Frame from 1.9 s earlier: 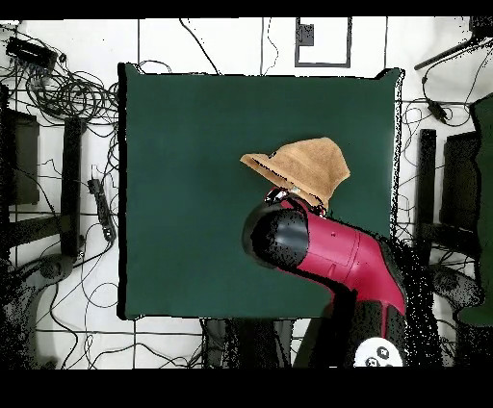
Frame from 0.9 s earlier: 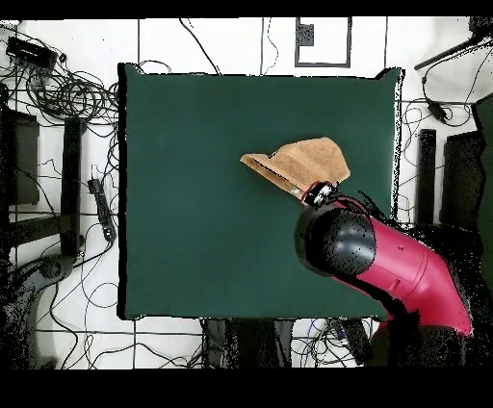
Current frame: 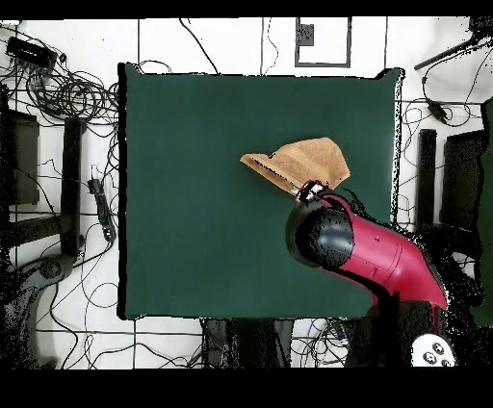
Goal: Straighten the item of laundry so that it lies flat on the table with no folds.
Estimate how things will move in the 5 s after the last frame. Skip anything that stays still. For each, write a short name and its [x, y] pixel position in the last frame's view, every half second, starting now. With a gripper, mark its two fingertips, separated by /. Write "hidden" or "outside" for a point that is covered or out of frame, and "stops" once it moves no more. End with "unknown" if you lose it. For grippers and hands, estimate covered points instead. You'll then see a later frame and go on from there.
gripper: [323, 187]/[338, 197] [317, 187]/[331, 196] [301, 190]/[315, 198] [295, 191]/[309, 199] [298, 199]/[311, 206] [309, 199]/[322, 207] [316, 199]/[329, 207] [317, 204]/[329, 212] [316, 208]/[328, 217] [318, 209]/[320, 210] [318, 207]/[318, 207]

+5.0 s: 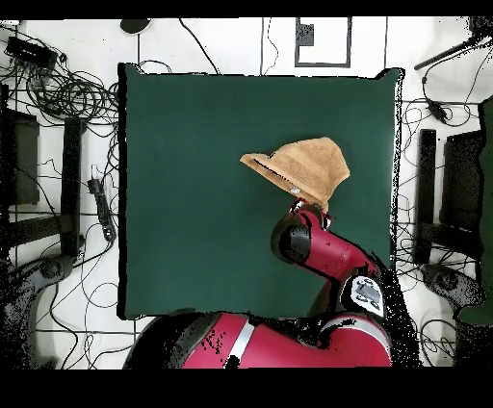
gripper: [317, 207]/[317, 207] [321, 201]/[321, 201] [319, 197]/[331, 206] [320, 195]/[332, 205] [315, 191]/[326, 201] [307, 191]/[318, 201] [304, 197]/[315, 207] [304, 203]/[315, 213] [306, 207]/[317, 216] [306, 207]/[317, 217] [309, 213]/[319, 223]

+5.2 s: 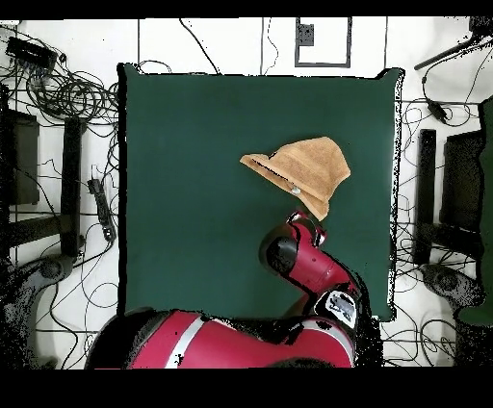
gripper: [311, 217]/[322, 227] [313, 218]/[324, 229] [318, 223]/[328, 233] [318, 223]/[328, 233] [317, 222]/[328, 232] [319, 219]/[329, 229] [319, 217]/[330, 227] [325, 200]/[336, 210] [336, 175]/[348, 185] [341, 162]/[354, 172] [340, 161]/[353, 171]

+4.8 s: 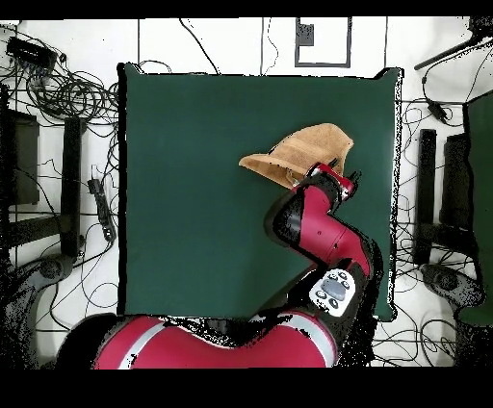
gripper: [342, 162]/[355, 171] [337, 163]/[350, 173] [337, 159]/[349, 170] [334, 146]/[347, 157] [327, 144]/[338, 155] [323, 144]/[334, 155] [317, 144]/[328, 156] [314, 149]/[325, 161] [326, 154]/[337, 166] [327, 155]/[338, 167] [324, 160]/[335, 172]

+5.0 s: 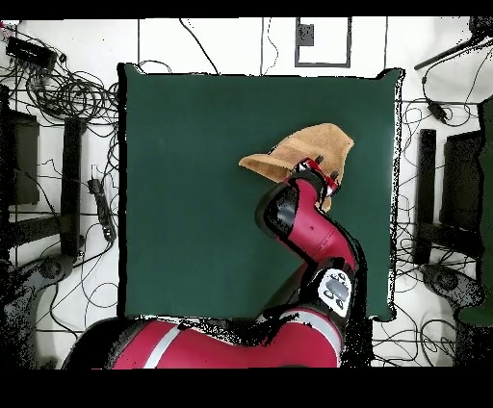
gripper: [325, 160]/[335, 172] [321, 171]/[331, 183] [324, 183]/[334, 195] [333, 189]/[343, 201] [338, 197]/[347, 208] [332, 192]/[342, 203] [331, 184]/[341, 195] [334, 186]/[343, 198] [338, 187]/[348, 198] [340, 180]/[349, 192] [336, 165]/[347, 176]

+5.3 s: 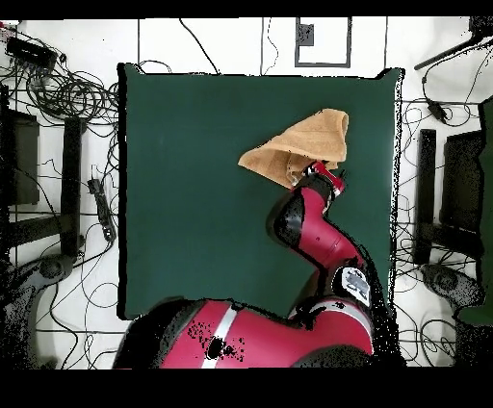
tan towel: [303, 154] [301, 152] [300, 152] [299, 150] [298, 149] [299, 148] [298, 144] [291, 138] stops
gripper: [332, 157]/[343, 167] [320, 151]/[332, 161] [313, 140]/[325, 149] [311, 134]/[323, 142] [303, 142]/[315, 150] [302, 146]/[315, 154] [325, 87]/[340, 94] [325, 78]/[341, 85] [321, 97]/[335, 105] [304, 140]/[317, 149] [315, 128]/[328, 137]

